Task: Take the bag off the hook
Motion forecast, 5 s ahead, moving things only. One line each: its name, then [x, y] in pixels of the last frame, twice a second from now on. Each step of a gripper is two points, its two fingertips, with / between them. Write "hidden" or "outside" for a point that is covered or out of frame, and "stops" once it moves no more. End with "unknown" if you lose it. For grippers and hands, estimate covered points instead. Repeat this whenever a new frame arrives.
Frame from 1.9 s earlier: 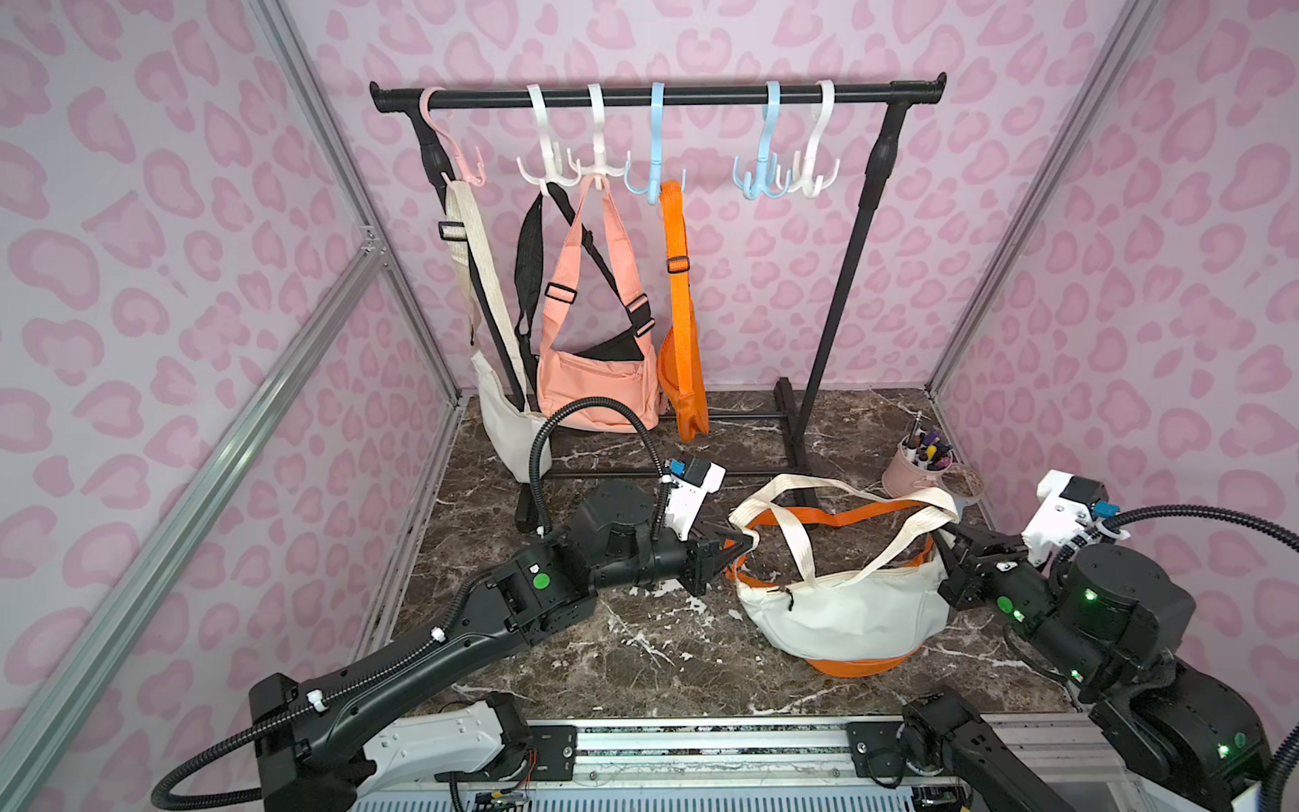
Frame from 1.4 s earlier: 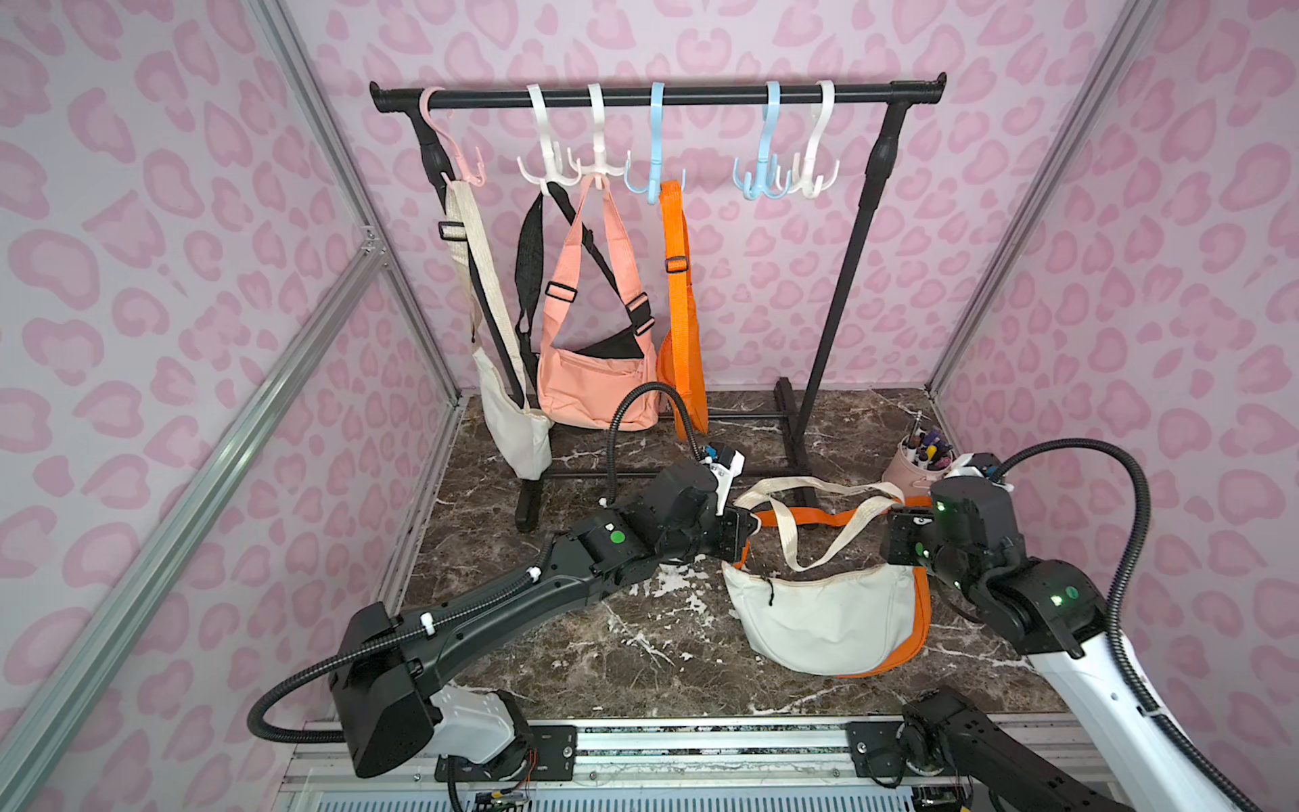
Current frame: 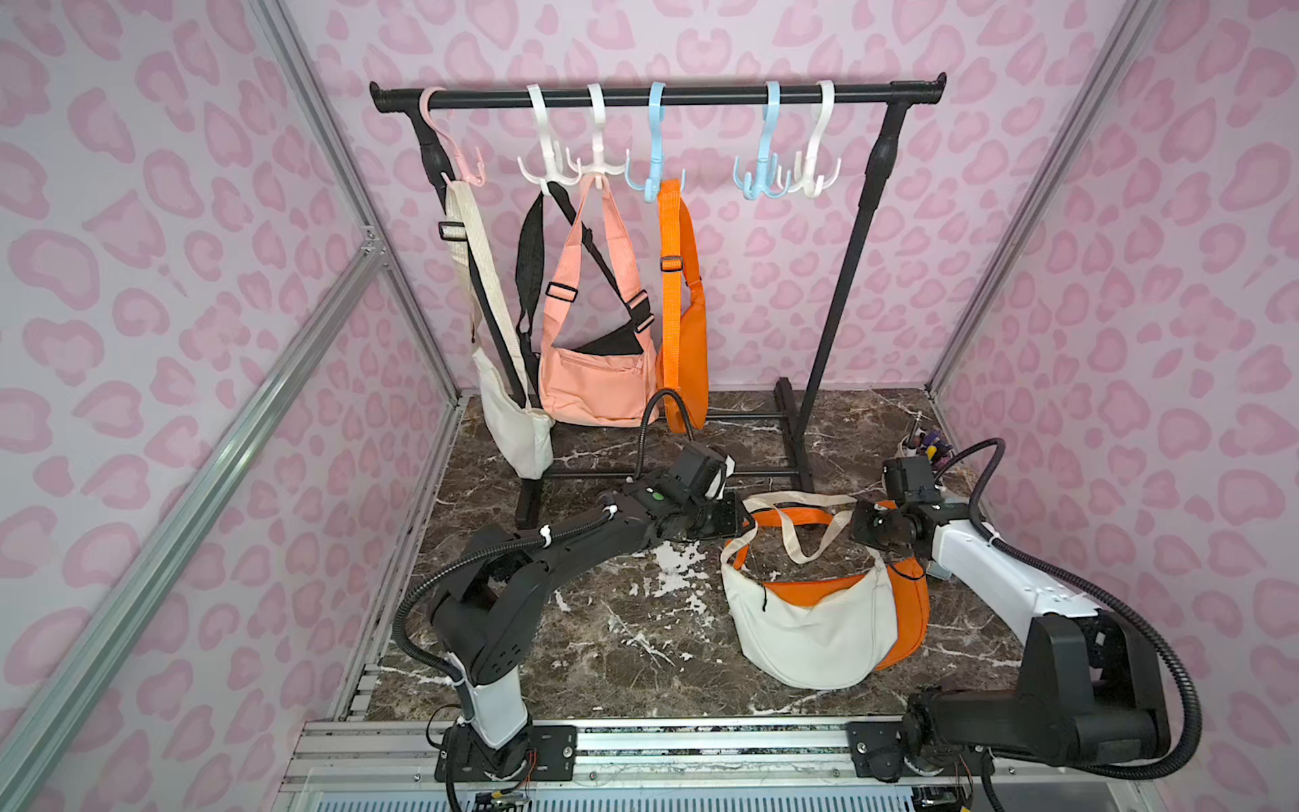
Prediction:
robot's left gripper: [743, 525]/[755, 524] [732, 531]/[755, 527] [724, 526]/[753, 520] [719, 532]/[750, 526] [707, 548]/[737, 545] [704, 549]/[737, 548] [744, 549]/[744, 549] [732, 553]/[756, 546] [720, 564]/[743, 557] [708, 543]/[733, 539] [675, 425]/[709, 432]
robot's right gripper: [857, 528]/[860, 529] [855, 531]/[875, 541] [862, 520]/[891, 534] [863, 502]/[897, 518] [822, 464]/[860, 470] [783, 428]/[821, 428] [767, 426]/[803, 425] [755, 444]/[781, 443] [733, 536]/[746, 536] [741, 522]/[760, 523] [723, 420]/[751, 418]

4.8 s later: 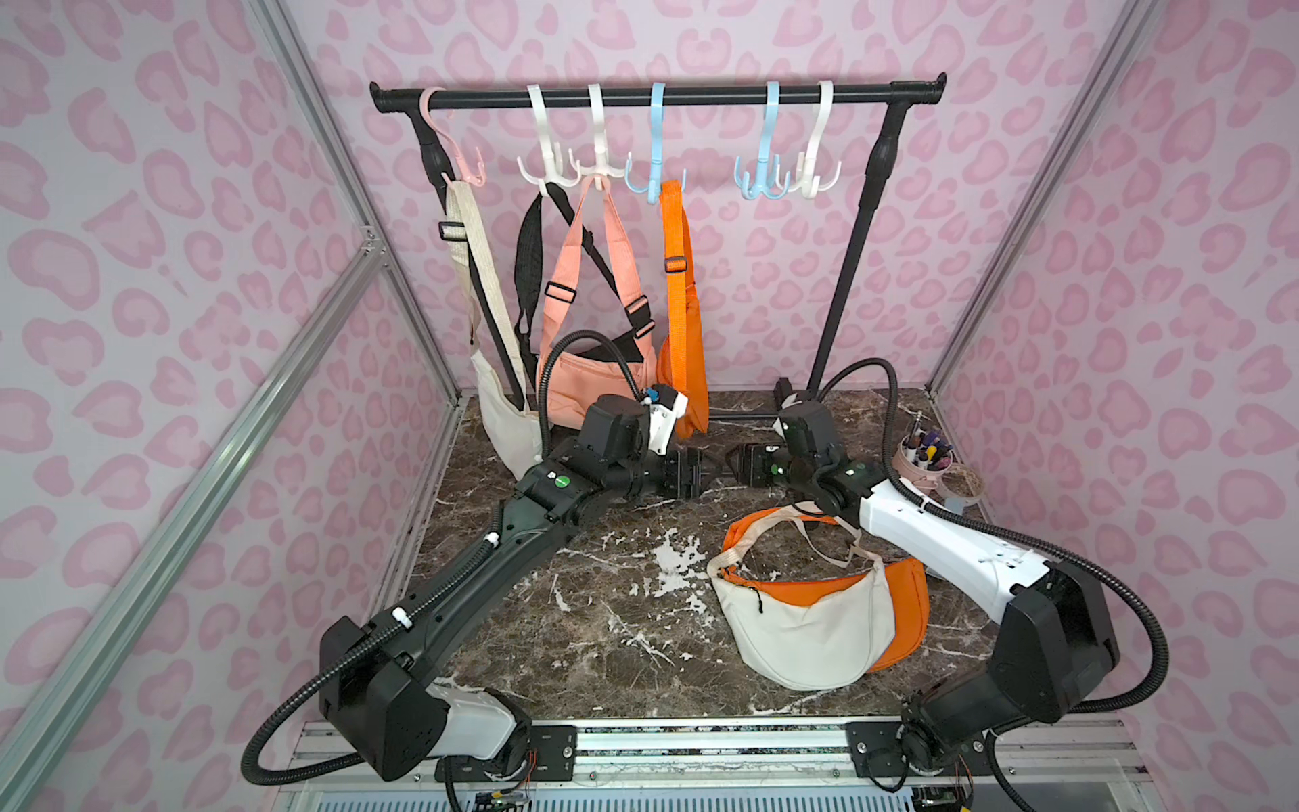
orange shoulder bag: [682, 337] [682, 337] [682, 337] [684, 337] [684, 337] [684, 339] [683, 336] [680, 333] [674, 352] [665, 358] [664, 359]
robot's left gripper: [691, 461]/[721, 467] [640, 393]/[682, 399] [652, 357]/[693, 364] [664, 342]/[706, 350] [655, 339]/[688, 343] [658, 339]/[692, 345] [658, 346]/[680, 349] [668, 343]/[669, 343] [645, 355]/[646, 355] [636, 363]/[637, 363] [631, 365]/[632, 365]
robot's right gripper: [727, 456]/[754, 455] [706, 352]/[734, 349] [690, 313]/[717, 307] [689, 288]/[715, 281] [681, 290]/[703, 280] [680, 294]/[702, 285] [683, 302]/[705, 295] [686, 301]/[710, 295] [688, 295]/[711, 285] [685, 295]/[705, 284] [685, 281]/[694, 275]

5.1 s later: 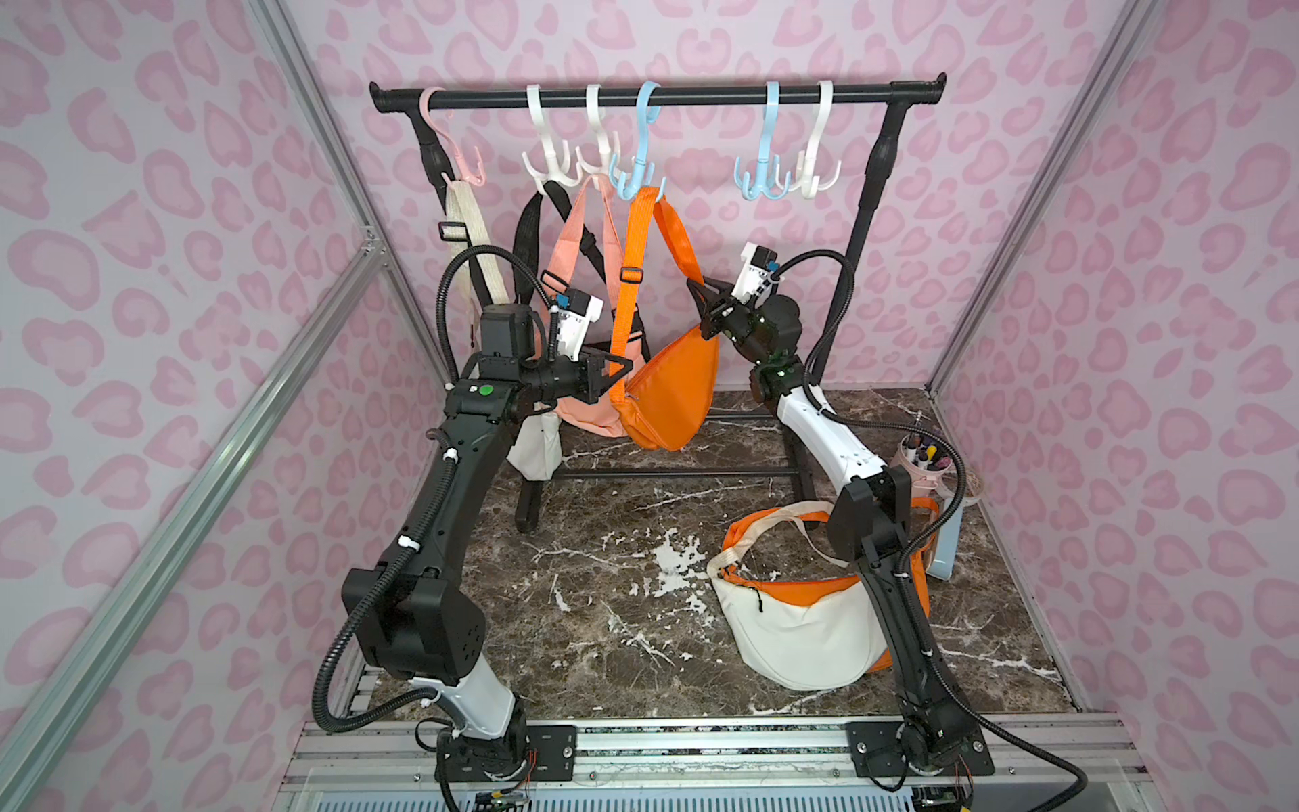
orange shoulder bag: [664, 359] [668, 342] [668, 329] [669, 329] [681, 334] [693, 339] [684, 321] [673, 301] [665, 294] [665, 318] [723, 422]
robot's left gripper: [631, 364]/[632, 364] [626, 328]/[627, 328] [632, 310]/[633, 311] [635, 291]/[636, 292] [636, 284]/[637, 284] [647, 291]/[648, 291] [639, 290]/[640, 290] [614, 224]/[616, 224] [592, 182]/[594, 182] [588, 222]/[589, 222] [643, 340]/[644, 340]
robot's right gripper: [687, 280]/[692, 276] [699, 254]/[700, 254] [699, 248]/[699, 247] [702, 251]/[702, 251] [721, 245]/[721, 245] [735, 249]/[735, 249] [746, 237]/[746, 237] [722, 182]/[722, 182] [717, 154]/[717, 153] [732, 212]/[732, 211] [797, 324]/[798, 324]

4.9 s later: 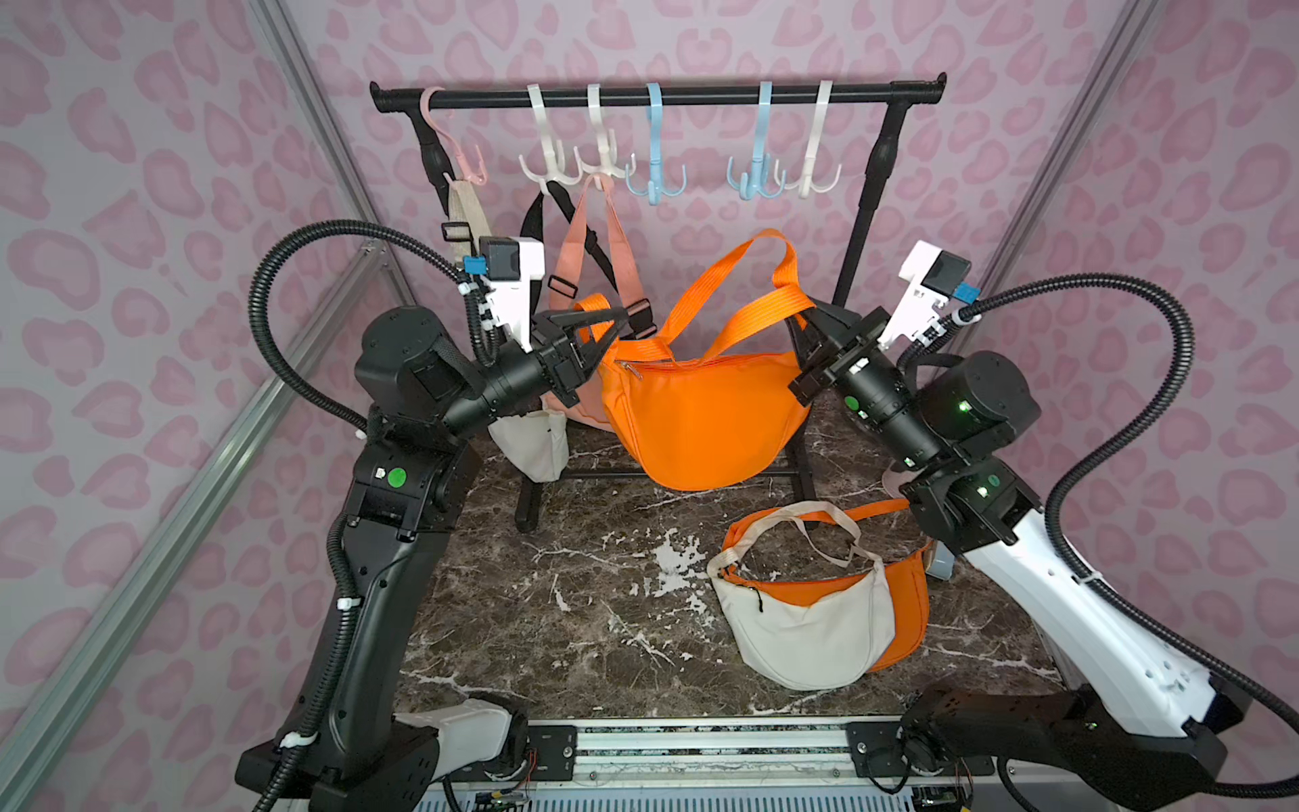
orange shoulder bag: [704, 400] [773, 483] [806, 538] [799, 567] [788, 580] [781, 593] [774, 596] stops
robot's left gripper: [625, 314]/[626, 314] [707, 417]/[708, 417] [739, 487]/[740, 487] [719, 526]/[720, 527] [711, 541]/[713, 541] [700, 540]/[702, 540] [696, 538]/[702, 537] [681, 539]/[710, 535] [658, 543]/[696, 537] [630, 527]/[665, 519] [588, 449]/[622, 443]
robot's right gripper: [779, 294]/[779, 294] [838, 394]/[838, 394] [876, 469]/[876, 468] [873, 503]/[874, 503] [839, 518]/[839, 518] [840, 522]/[840, 522] [829, 515]/[830, 515] [825, 515]/[845, 518] [825, 495]/[846, 498] [804, 469]/[826, 471] [751, 392]/[771, 392]

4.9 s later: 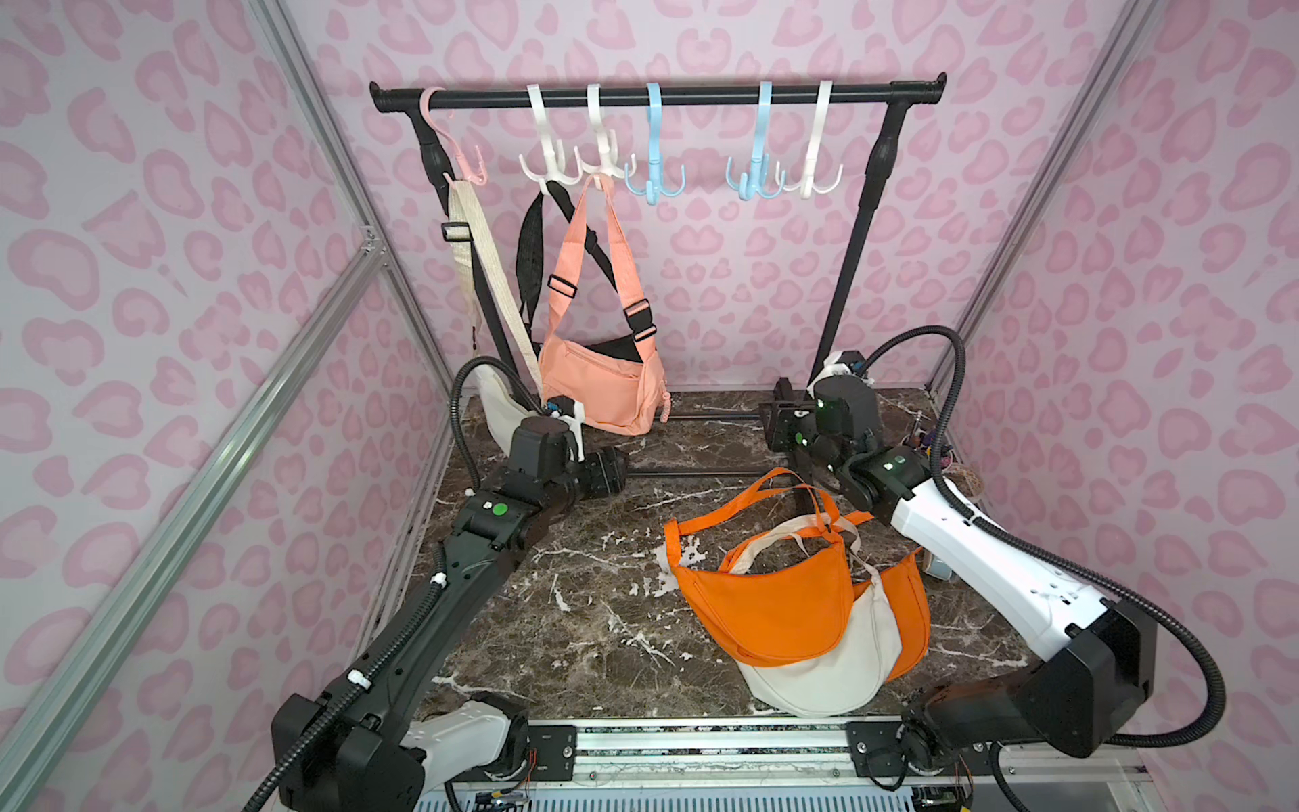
pink shoulder bag: [601, 357] [601, 357] [601, 357] [601, 357] [601, 357] [605, 353] [605, 351] [608, 344] [612, 337] [619, 331] [624, 321]
robot's left gripper: [593, 462]/[628, 457] [564, 383]/[599, 378] [554, 339]/[590, 337] [533, 324]/[579, 324] [531, 318]/[577, 320] [527, 307]/[568, 310] [533, 304]/[574, 309] [543, 299]/[562, 301] [547, 293]/[549, 293] [555, 291]/[556, 291] [558, 278]/[560, 278]
robot's right gripper: [758, 406]/[778, 405] [704, 345]/[720, 343] [659, 338]/[675, 330] [639, 333]/[656, 321] [632, 337]/[646, 325] [644, 330]/[657, 320] [635, 337]/[652, 323] [641, 329]/[648, 323] [655, 316]/[655, 316] [664, 300]/[665, 300] [669, 282]/[669, 282]

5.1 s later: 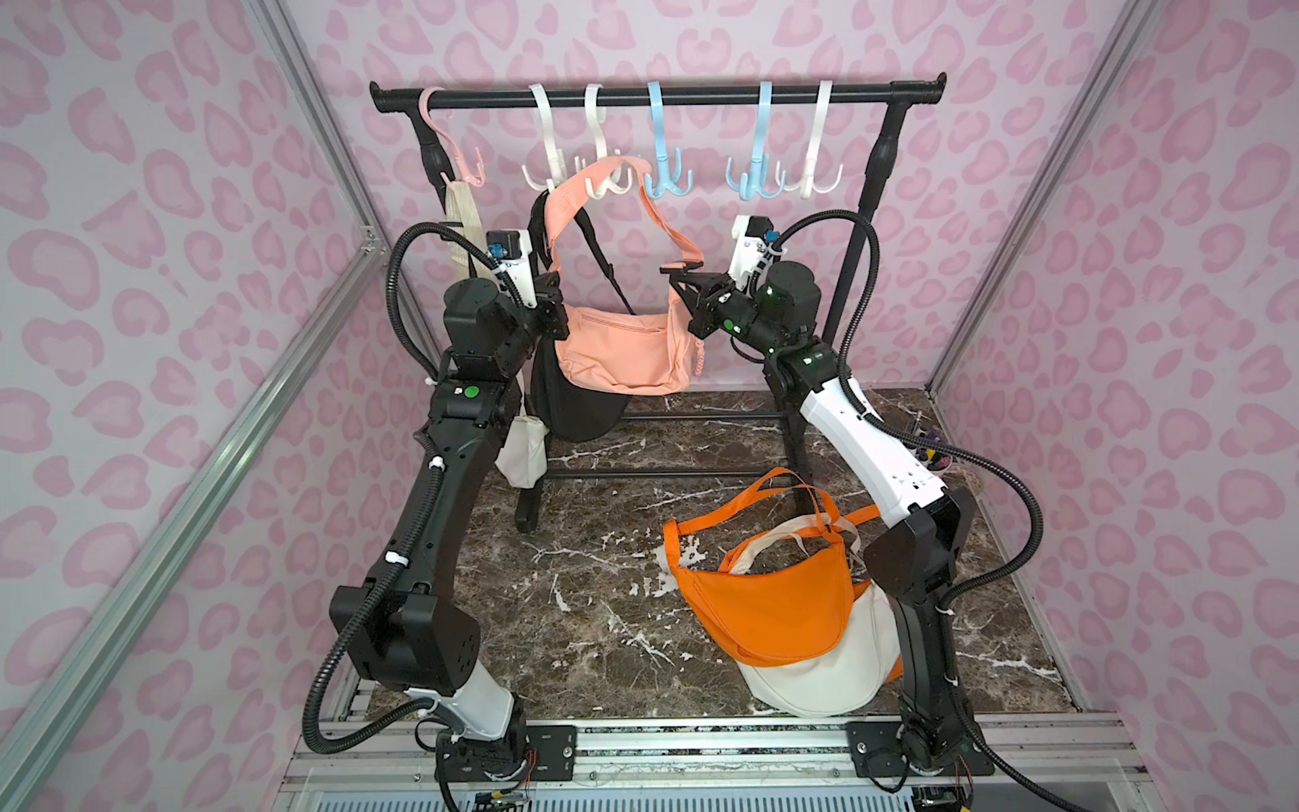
pink shoulder bag: [625, 319] [622, 310] [615, 308] [616, 310] [622, 328] [630, 343] [631, 347] [629, 341] [625, 294] [624, 267] [615, 250]
robot's left gripper: [557, 274]/[558, 274] [556, 260]/[557, 260] [549, 246]/[551, 246] [550, 245]/[551, 245] [556, 275]/[558, 275] [559, 315]/[566, 314] [559, 291]/[564, 290] [557, 282]/[558, 282] [550, 208]/[552, 208] [549, 175]/[550, 175] [543, 137]/[544, 137]
robot's right gripper: [671, 276]/[671, 276] [671, 258]/[672, 258] [657, 270]/[658, 270] [659, 273]/[660, 273] [661, 286]/[662, 286] [680, 308]/[680, 308] [673, 311]/[673, 311] [677, 301]/[677, 301] [679, 237]/[679, 236] [686, 204]/[687, 204] [684, 181]/[685, 180]

